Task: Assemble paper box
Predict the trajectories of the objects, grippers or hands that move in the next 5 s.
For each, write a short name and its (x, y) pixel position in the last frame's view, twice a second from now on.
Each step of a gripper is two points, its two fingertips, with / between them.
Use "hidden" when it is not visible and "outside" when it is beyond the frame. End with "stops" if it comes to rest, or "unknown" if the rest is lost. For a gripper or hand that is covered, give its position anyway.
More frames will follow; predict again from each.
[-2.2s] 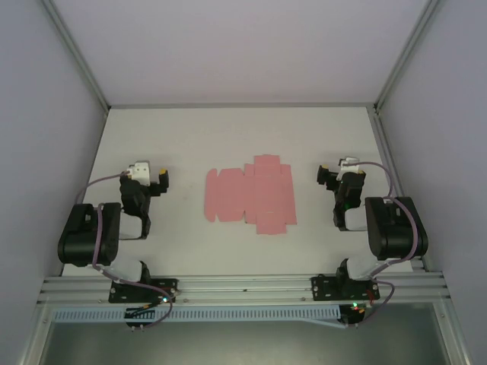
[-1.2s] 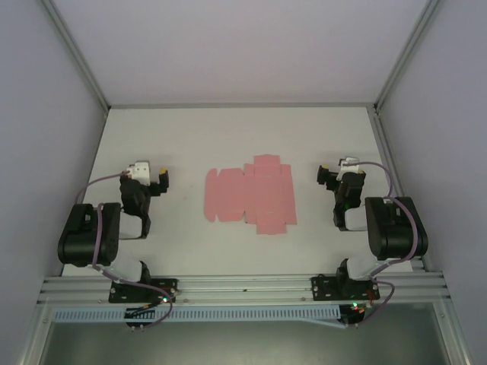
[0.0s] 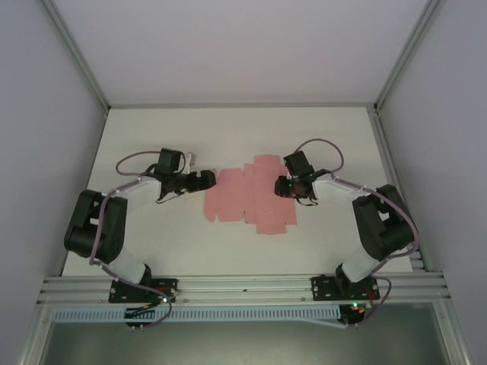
pink paper box: (252, 195) (252, 195) (251, 195) (251, 195) (253, 195) (253, 195) (256, 194) (253, 192) (254, 176) (255, 155) (259, 151)
robot's left gripper: (196, 184)/(214, 179) (206, 193)/(221, 189) (205, 193)/(220, 190) (205, 195)/(220, 193) (204, 196)/(218, 193) (209, 196)/(221, 194) (215, 187)/(224, 185) (216, 193)/(216, 193) (215, 164)/(215, 164) (215, 165)/(215, 165) (210, 160)/(210, 160)
robot's right gripper: (277, 187)/(284, 188) (278, 192)/(283, 193) (279, 192)/(284, 193) (279, 193)/(284, 194) (280, 194)/(284, 195) (279, 194)/(284, 195) (279, 194)/(284, 195) (279, 195)/(284, 196) (288, 172)/(305, 173) (297, 169)/(310, 167) (301, 165)/(301, 165)

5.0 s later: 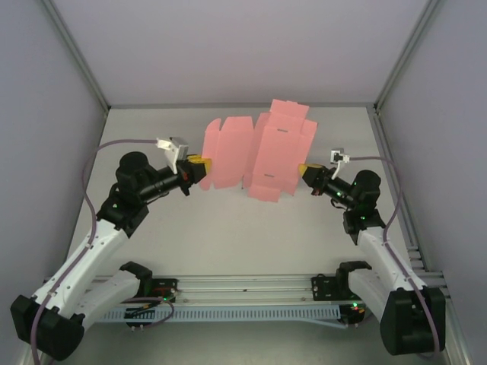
pink paper box: (259, 151) (250, 187) (251, 204) (251, 206) (249, 205) (247, 201) (247, 198) (247, 197) (246, 198) (245, 201) (257, 199)
robot's left gripper: (210, 160)/(210, 160) (186, 165)/(210, 168) (189, 149)/(214, 150) (207, 146)/(230, 148) (224, 157)/(245, 167) (223, 157)/(247, 163) (181, 159)/(206, 159) (194, 177)/(215, 178) (212, 180)/(232, 185) (208, 172)/(230, 178) (178, 167)/(203, 166)
robot's right gripper: (301, 165)/(301, 165) (284, 183)/(284, 183) (281, 179)/(281, 179) (270, 173)/(270, 173) (269, 175)/(269, 175) (270, 177)/(270, 177) (273, 174)/(274, 174) stops

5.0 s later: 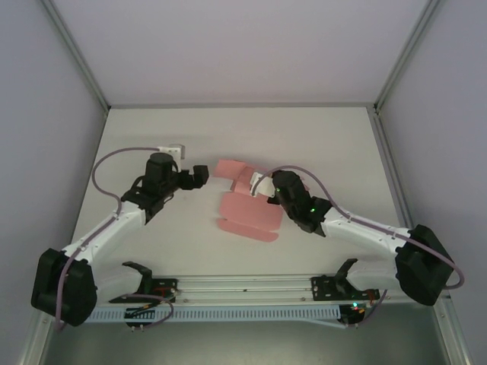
pink paper box: (257, 199) (263, 204) (262, 203) (264, 203) (267, 205) (269, 209) (271, 210) (270, 210) (266, 209) (262, 207) (257, 201)
robot's left gripper: (179, 167)/(204, 166) (167, 166)/(190, 161) (197, 164)/(217, 164) (214, 180)/(230, 183) (227, 182)/(239, 188) (231, 190)/(242, 197) (235, 191)/(248, 201) (244, 185)/(253, 191) (247, 181)/(248, 181) (240, 179)/(246, 182) (242, 179)/(248, 182)
robot's right gripper: (271, 172)/(271, 172) (267, 177)/(267, 177) (268, 176)/(268, 176) (268, 176)/(268, 176) (269, 178)/(269, 178) (271, 185)/(271, 184) (272, 189)/(272, 188) stops

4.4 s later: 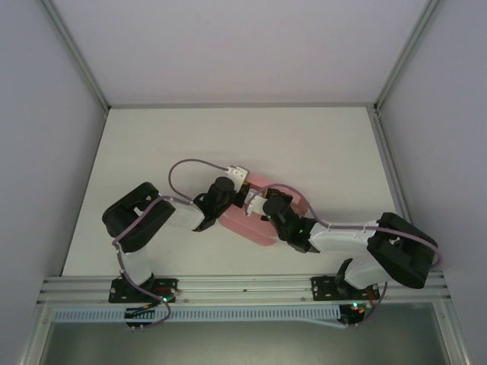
pink paper box: (263, 208) (258, 202) (254, 196) (250, 191) (245, 189) (241, 187) (243, 187) (245, 187) (246, 188) (246, 190) (242, 187)
robot's left gripper: (242, 179)/(246, 181) (240, 179)/(248, 183) (246, 179)/(246, 179) (231, 169)/(231, 169) (221, 162)/(221, 162) (216, 164)/(216, 164) (221, 166)/(221, 166) stops
robot's right gripper: (268, 189)/(268, 188) (268, 189)/(268, 189) (267, 187)/(267, 187) (268, 193)/(281, 176) (284, 159)/(318, 145) (277, 161)/(305, 149) (263, 164)/(289, 153) (283, 165)/(312, 159) (290, 186)/(318, 180) (273, 172)/(298, 163) (268, 169)/(295, 161)

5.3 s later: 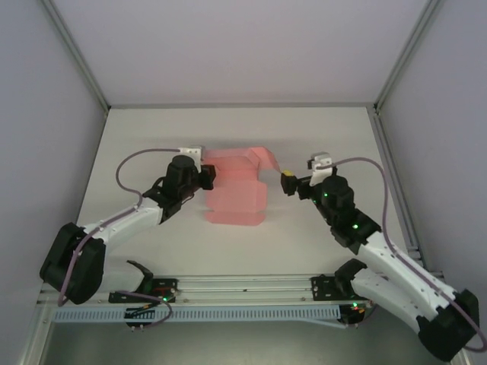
pink paper box: (237, 185) (237, 192) (234, 194) (236, 193) (239, 190) (247, 185) (252, 182) (247, 188) (236, 199) (226, 202) (226, 198)
robot's left gripper: (213, 166)/(213, 166) (215, 169)/(215, 169) (216, 171)/(216, 171) (217, 171)/(217, 171) (219, 171)/(219, 171) (227, 168)/(227, 168) (225, 167)/(225, 167) (222, 165)/(222, 165) (221, 163)/(221, 163) (235, 175)/(235, 175) (242, 183)/(242, 183)
robot's right gripper: (287, 168)/(315, 161) (291, 167)/(315, 162) (265, 178)/(274, 172) (253, 176)/(261, 169) (253, 172)/(263, 166) (273, 152)/(274, 151) (275, 153)/(276, 153) (257, 162)/(278, 154) (274, 155)/(303, 148) (315, 169)/(347, 171) (320, 171)/(351, 174)

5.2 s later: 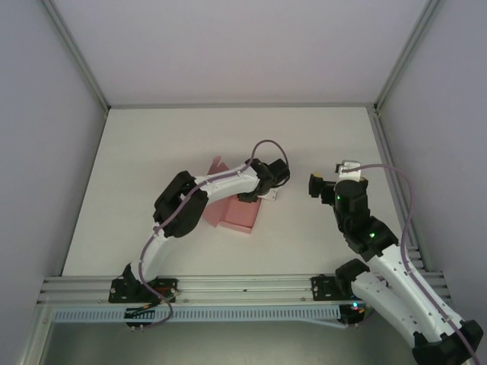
pink paper box: (232, 198) (232, 198) (232, 198) (238, 188) (243, 178) (245, 178) (247, 177) (249, 176) (247, 170) (242, 162) (241, 162)
robot's left gripper: (245, 182)/(244, 190) (249, 148)/(256, 177) (172, 149)/(201, 151) (167, 161)/(196, 159) (167, 159)/(195, 156) (192, 161)/(216, 165) (208, 147)/(225, 161) (225, 158)/(227, 161) (230, 156)/(230, 156) (225, 148)/(225, 148) (223, 158)/(223, 158)
robot's right gripper: (318, 172)/(349, 174) (297, 179)/(325, 175) (244, 182)/(261, 171) (243, 186)/(245, 184) (263, 190)/(263, 190) (255, 179)/(281, 178) (262, 158)/(282, 150) (263, 164)/(273, 158) (271, 159)/(272, 158) (263, 149)/(264, 149) (261, 151)/(262, 151)

